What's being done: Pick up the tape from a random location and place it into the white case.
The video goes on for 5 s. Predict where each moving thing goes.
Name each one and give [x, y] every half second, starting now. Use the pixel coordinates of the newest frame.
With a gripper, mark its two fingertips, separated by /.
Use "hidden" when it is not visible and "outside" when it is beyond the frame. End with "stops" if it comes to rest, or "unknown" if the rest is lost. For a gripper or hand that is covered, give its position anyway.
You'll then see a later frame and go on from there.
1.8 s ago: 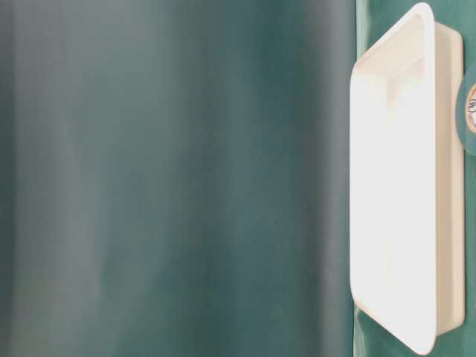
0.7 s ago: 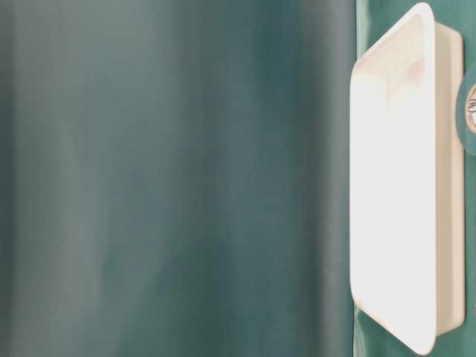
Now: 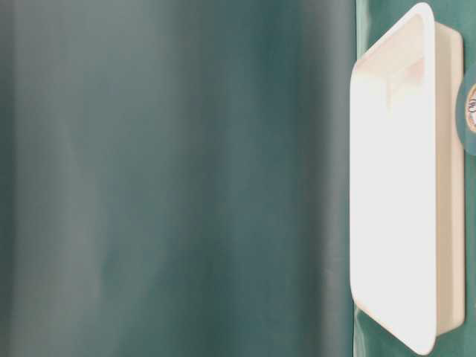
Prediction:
robot's left gripper: outside outside [134, 334]/outside [135, 145]/[86, 163] [141, 18]/outside [166, 7]/outside outside [261, 23]/outside [269, 25]/outside [288, 12]/outside outside

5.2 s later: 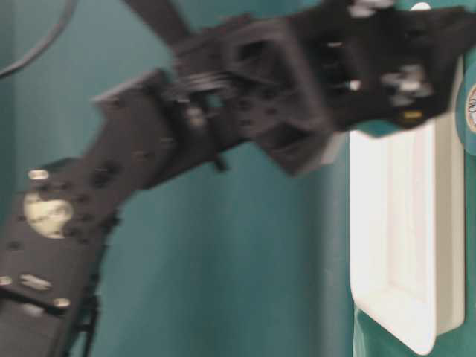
yellow tape roll: hidden hidden hidden hidden hidden hidden [298, 65] [233, 65] [210, 65] [213, 68] [218, 75]
robot's left gripper: [456, 10]/outside outside outside outside outside outside [326, 50]/[334, 42] [191, 52]/[187, 45] stops

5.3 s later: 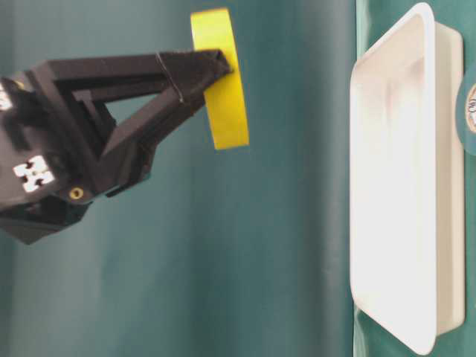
yellow tape roll: [220, 79] [220, 145] [220, 171] [226, 192] [252, 191] [257, 192] [258, 192] [258, 192] [288, 191] [343, 189] [391, 187]
robot's left gripper: [202, 70]/[200, 63] [208, 140]/[207, 135] [211, 181]/[211, 175] [213, 180]/[213, 174] [250, 181]/[252, 175] [250, 181]/[252, 175] [250, 181]/[252, 175] [250, 181]/[252, 175] [265, 180]/[267, 174] [337, 180]/[342, 174] [393, 178]/[401, 173]

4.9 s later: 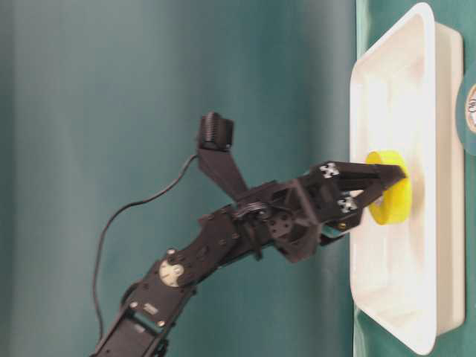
yellow tape roll: [389, 187] [397, 187] [404, 189] [408, 190] stops
robot's left gripper: [387, 178]/[394, 172] [394, 176]/[402, 170] [391, 186]/[425, 164] [387, 184]/[421, 161] [268, 180]/[280, 157] [251, 184]/[260, 162] [252, 176]/[262, 157] [218, 192]/[219, 189] [148, 322]/[127, 353] outside outside

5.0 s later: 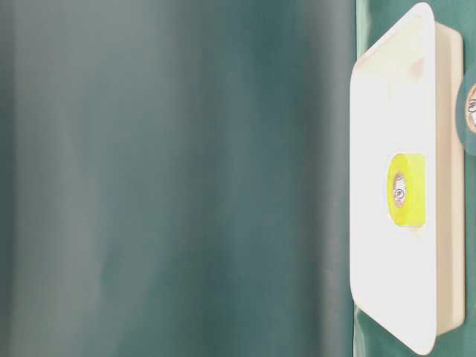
robot's right gripper: outside outside outside/[213, 1] [192, 86]/[194, 118] [187, 262]/[191, 252] [230, 258]/[228, 245] [324, 225]/[300, 213] [335, 222]/[307, 211] [334, 225]/[306, 213] [333, 226]/[305, 214] [399, 237]/[356, 220]

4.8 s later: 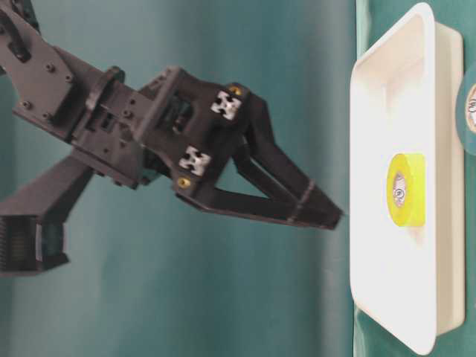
black tape roll: hidden hidden hidden hidden hidden hidden hidden [325, 207] [261, 200] [249, 197] [238, 195]
robot's right gripper: [340, 228]/[310, 215] outside/[419, 216] outside outside outside outside outside [361, 214]/[348, 209] [238, 198]/[235, 194] [231, 195]/[228, 192] [231, 196]/[228, 192]

